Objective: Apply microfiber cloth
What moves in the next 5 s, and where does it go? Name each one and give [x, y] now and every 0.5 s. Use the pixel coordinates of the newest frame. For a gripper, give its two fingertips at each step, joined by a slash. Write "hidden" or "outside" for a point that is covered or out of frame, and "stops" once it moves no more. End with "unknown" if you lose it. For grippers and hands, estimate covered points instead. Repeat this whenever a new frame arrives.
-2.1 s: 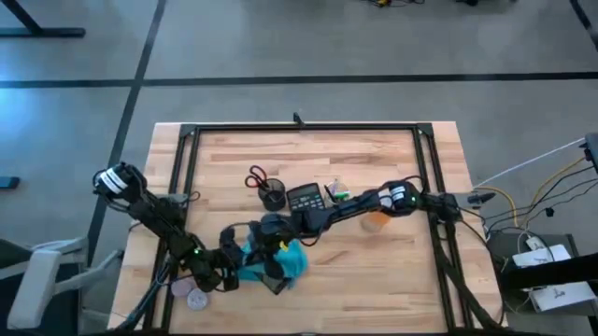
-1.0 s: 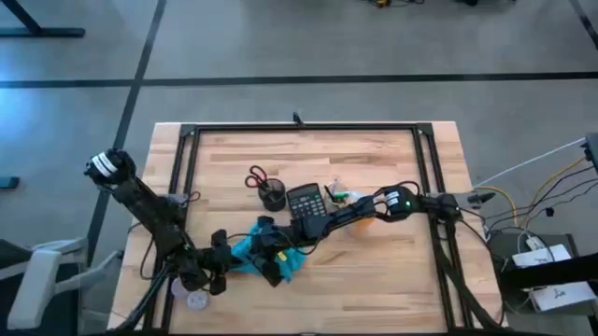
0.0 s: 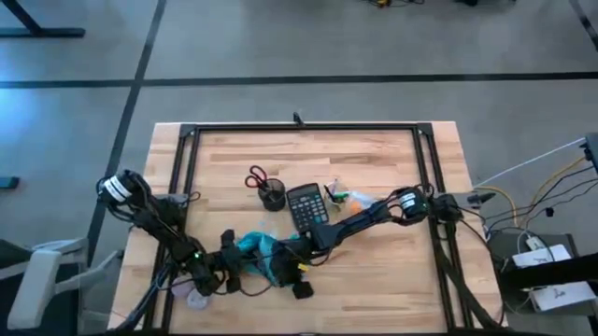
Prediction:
black smartphone: [279, 266] [269, 264] [267, 265] [273, 264] [278, 267] [277, 266] [276, 265] [279, 271] [291, 288] [305, 301] [328, 298]
left gripper: [257, 252]/[258, 256] [256, 251]/[258, 255] [254, 249]/[255, 253] [258, 250]/[259, 254] [258, 254]/[259, 258] [255, 249]/[255, 253] [255, 249]/[256, 253] [254, 248]/[255, 251] [250, 246]/[251, 250] [246, 245]/[247, 249] [240, 245]/[241, 249]
right gripper: [269, 268]/[288, 259] [262, 270]/[278, 258] [261, 272]/[277, 259] [264, 271]/[279, 257] [269, 274]/[282, 259] [270, 274]/[282, 257] [270, 273]/[281, 256] [272, 277]/[285, 261] [279, 287]/[295, 275] [290, 294]/[309, 285] [313, 291]/[333, 284]

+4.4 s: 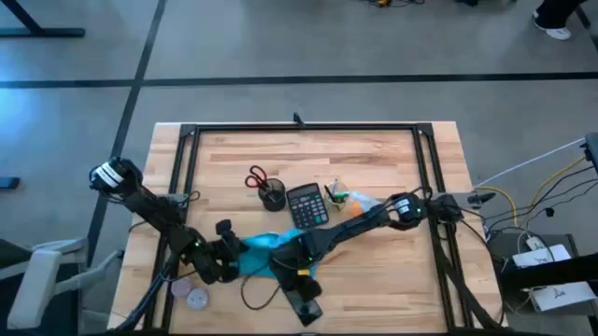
teal microfiber cloth: [274, 255] [272, 252] [270, 249] [270, 249] [270, 249] [270, 249] [270, 249] [270, 249] [268, 251] [248, 248] [247, 209]
black smartphone: [301, 301] [324, 298] [347, 295] [363, 286] [380, 276] [414, 288] [419, 294] [423, 300] stops
left gripper: [248, 245]/[249, 249] [242, 245]/[242, 249] [235, 245]/[236, 249] [236, 246]/[237, 250] [236, 247]/[237, 251] [236, 247]/[237, 251] [251, 243]/[252, 254] [265, 238]/[267, 257] [280, 233]/[284, 250] [261, 235]/[261, 242] [244, 201]/[244, 206]
right gripper: [285, 295]/[304, 286] [308, 292]/[328, 284] [332, 288]/[352, 283] [350, 283]/[370, 278] [368, 278]/[389, 273] [400, 289]/[424, 286] [380, 280]/[393, 269] [361, 271]/[363, 252] [335, 264]/[335, 248] [334, 266]/[336, 254] [336, 270]/[339, 260]

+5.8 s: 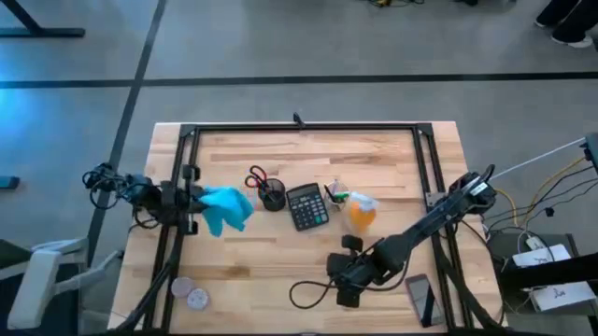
teal microfiber cloth: [224, 208] [216, 245] [220, 244] [217, 242] [215, 241] [214, 242] [213, 242] [219, 245] [218, 243] [211, 233] [205, 218]
left gripper: [214, 197]/[214, 202] [216, 231]/[213, 234] [223, 226]/[218, 237] [219, 225]/[218, 238] [215, 226]/[214, 241] [215, 229]/[209, 244] [218, 234]/[211, 244] [221, 243]/[217, 248] [220, 244]/[217, 248] [213, 232]/[210, 236] [207, 215]/[204, 219]
right gripper: [339, 273]/[341, 264] [338, 273]/[340, 265] [332, 274]/[334, 266] [329, 273]/[331, 265] [328, 271]/[330, 264] [328, 271]/[330, 263] [327, 269]/[329, 262] stops

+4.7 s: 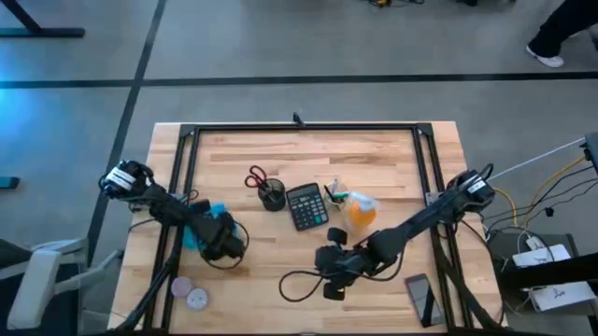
teal microfiber cloth: [207, 228] [203, 212] [206, 211] stops
orange spray bottle: [360, 213] [360, 213] [360, 213] [360, 213] [360, 213] [363, 209] [370, 203] [371, 203] [371, 203] [371, 203] [365, 209]
left gripper: [209, 226]/[206, 230] [205, 207]/[203, 212] [208, 205]/[206, 213] [222, 200]/[220, 213] [231, 196]/[230, 211] [231, 193]/[230, 205] stops
right gripper: [326, 266]/[328, 259] [325, 264]/[327, 257] [324, 266]/[326, 259] [318, 257]/[319, 252] [318, 247]/[318, 243] [327, 233]/[327, 231] [333, 224]/[333, 222] [330, 232]/[330, 229] [354, 206]/[354, 204] [384, 195]/[384, 192] [379, 199]/[379, 197]

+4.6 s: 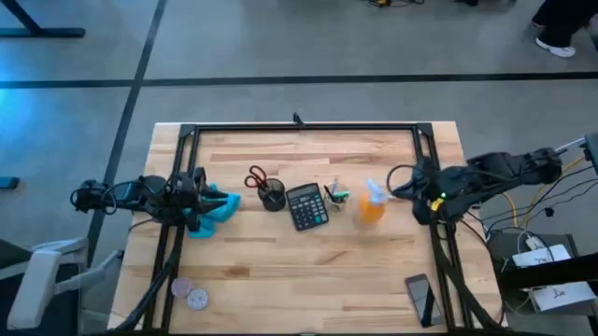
orange spray bottle: [371, 203] [363, 211] [355, 218] [340, 250] stops
left gripper: [229, 195]/[227, 202] [229, 195]/[227, 202] [229, 195]/[227, 202] [229, 195]/[227, 202] [232, 197]/[231, 205] [234, 200]/[232, 208] [235, 203]/[234, 210] [237, 207]/[235, 214] [238, 207]/[237, 214] stops
right gripper: [390, 194]/[390, 191] [377, 201]/[377, 198] [363, 207]/[363, 204] [343, 225]/[343, 222] [361, 217]/[361, 215] [365, 214]/[365, 211] [369, 210]/[369, 207] [372, 206]/[372, 204] [372, 206]/[372, 204] [377, 203]/[377, 202] [377, 203]/[377, 202]

